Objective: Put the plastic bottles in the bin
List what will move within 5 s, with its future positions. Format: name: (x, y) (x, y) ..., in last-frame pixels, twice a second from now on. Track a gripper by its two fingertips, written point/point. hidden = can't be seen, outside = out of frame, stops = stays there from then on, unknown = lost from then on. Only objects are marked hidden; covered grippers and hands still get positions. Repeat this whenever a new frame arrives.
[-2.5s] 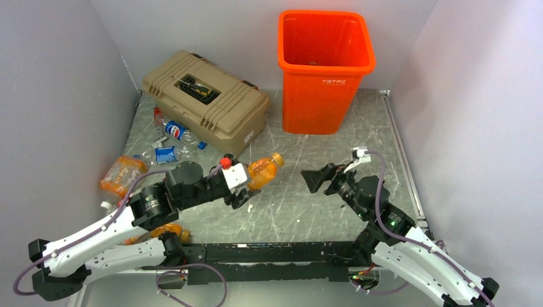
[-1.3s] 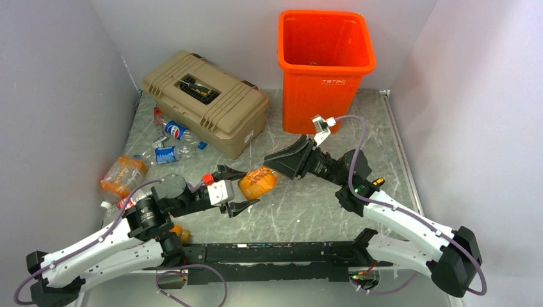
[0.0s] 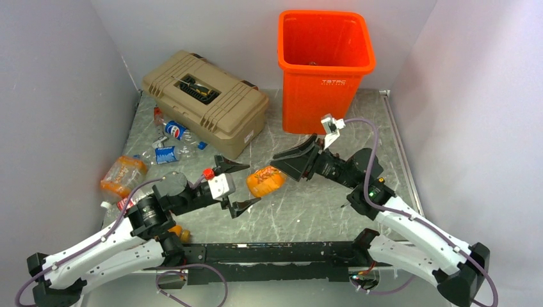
small orange juice bottle: (268, 179) (296, 112) (322, 48) hidden hidden hidden hidden hidden hidden hidden hidden
robot's left gripper: (250, 166)/(261, 197) (246, 163)/(258, 193) (241, 158)/(257, 186) (239, 155)/(256, 181) (238, 155)/(255, 180) (224, 145)/(247, 164) (171, 135)/(202, 137) (159, 162)/(179, 146) (178, 164)/(183, 141) (179, 163)/(178, 141) (179, 163)/(178, 144)
robot's right gripper: (271, 161)/(273, 155) (285, 135)/(291, 129) (335, 28)/(349, 32) (314, 23)/(327, 25) (309, 30)/(336, 36) (285, 61)/(316, 59) (282, 150)/(304, 148) (285, 163)/(305, 161) (291, 166)/(311, 163) (295, 169)/(315, 166) (295, 171)/(315, 169)

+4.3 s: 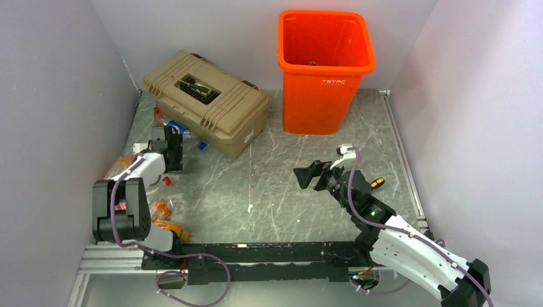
clear Pepsi bottle: (164, 155) (163, 154) (159, 153) (144, 139) (153, 99) (244, 123) (252, 142) (244, 138) stops
robot's left gripper: (180, 163)/(180, 141) (179, 165)/(178, 145) (180, 158)/(180, 144) (166, 152)/(167, 138) (158, 114)/(168, 104) (236, 136)/(244, 150) (246, 155)/(250, 171) (239, 148)/(246, 164) (237, 145)/(246, 160) (236, 144)/(245, 159) (240, 146)/(248, 161)
robot's right gripper: (295, 168)/(315, 166) (295, 171)/(315, 168) (295, 172)/(316, 170) (296, 172)/(316, 170) (294, 167)/(315, 165) (302, 153)/(324, 148) (297, 153)/(314, 137) (297, 139)/(321, 128) (302, 136)/(326, 126) (287, 130)/(308, 116) (253, 107)/(270, 93)

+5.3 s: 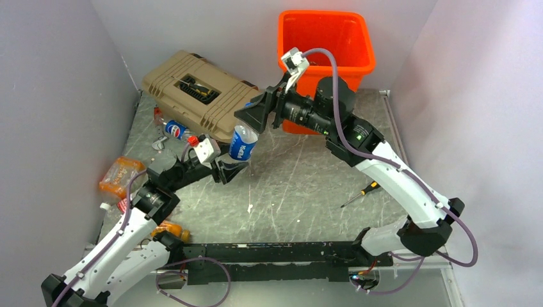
clear Pepsi bottle: (244, 137) (251, 131) (269, 108) (325, 35) (332, 48) (320, 58) (316, 62) (316, 62) hidden (322, 63) (322, 63)
robot's left gripper: (239, 147)/(248, 162) (237, 145)/(250, 167) (220, 135)/(239, 157) (216, 133)/(238, 152) (210, 131)/(234, 149) (210, 131)/(234, 148) (211, 132)/(234, 149) (209, 131)/(233, 147) (189, 128)/(217, 137) (155, 132)/(186, 128) (147, 150)/(169, 134)
robot's right gripper: (236, 111)/(251, 99) (243, 113)/(250, 109) (271, 77)/(281, 73) (335, 2)/(349, 3) (344, 14)/(354, 17) (325, 33)/(334, 35) (312, 39)/(336, 46) (306, 16)/(333, 24) (270, 77)/(299, 74) (273, 156)/(296, 153) (277, 170)/(298, 167)

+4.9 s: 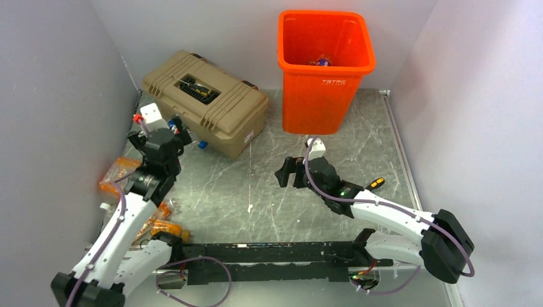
clear Pepsi bottle: (179, 132) (179, 132) (179, 132) (179, 131) (178, 130) (177, 132) (167, 127) (158, 104) (235, 102) (245, 118) (241, 116)
robot's left gripper: (150, 137)/(177, 126) (162, 170)/(174, 149) (172, 155)/(179, 135) (178, 145)/(182, 127) (180, 137)/(183, 122) (181, 138)/(183, 129) (162, 132)/(166, 123) (157, 110)/(166, 106) (232, 106)/(238, 113) (244, 121)/(247, 127) (244, 120)/(245, 127)
robot's right gripper: (276, 172)/(298, 170) (279, 174)/(298, 169) (283, 177)/(302, 171) (285, 178)/(303, 171) (285, 179)/(304, 172) (285, 179)/(305, 174) (285, 179)/(305, 173) (281, 182)/(300, 176) (278, 165)/(298, 158) (261, 169)/(276, 157) (246, 164)/(260, 150)

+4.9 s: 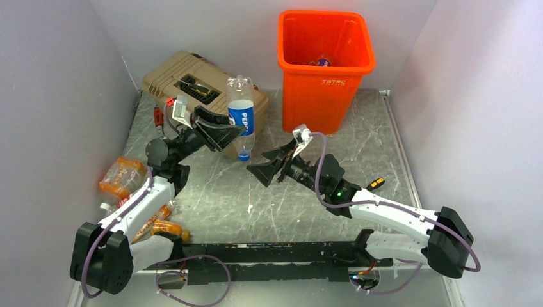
clear Pepsi bottle: (241, 116) (242, 117) (242, 117) (240, 115) (238, 116) (280, 104) (321, 46) (344, 8) (336, 6) (327, 5) (318, 15)
robot's left gripper: (243, 119)/(245, 127) (245, 121)/(246, 128) (245, 121)/(246, 129) (244, 119)/(245, 127) (243, 118)/(247, 134) (221, 110)/(232, 126) (222, 112)/(237, 120) stops
robot's right gripper: (247, 166)/(261, 153) (235, 156)/(250, 141) (232, 149)/(250, 132) (233, 145)/(245, 134) (236, 141)/(243, 135) (276, 133)/(285, 128) (325, 65)/(338, 65) (325, 28)/(336, 29) (324, 26)/(334, 28) (321, 39)/(331, 40) (308, 36)/(336, 38)

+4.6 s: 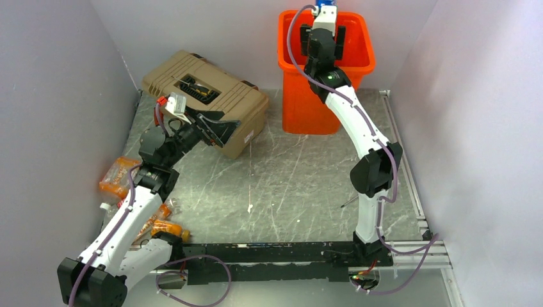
clear Pepsi bottle: (325, 4) (316, 20) (307, 35) (300, 48) stops
robot's left gripper: (223, 112)/(239, 121) (223, 112)/(239, 120) (203, 113)/(226, 114) (162, 158)/(189, 147) (151, 192)/(172, 174) (166, 217)/(176, 193) (171, 229)/(180, 206) (183, 233)/(190, 210) (185, 233)/(192, 209) (180, 232)/(185, 208) (183, 228)/(187, 211)
robot's right gripper: (313, 40)/(336, 42) (306, 31)/(335, 34) (280, 94)/(312, 89) (290, 157)/(314, 153) (282, 168)/(305, 162) (278, 170)/(301, 165) (277, 174)/(299, 168) (280, 177)/(302, 172) stops

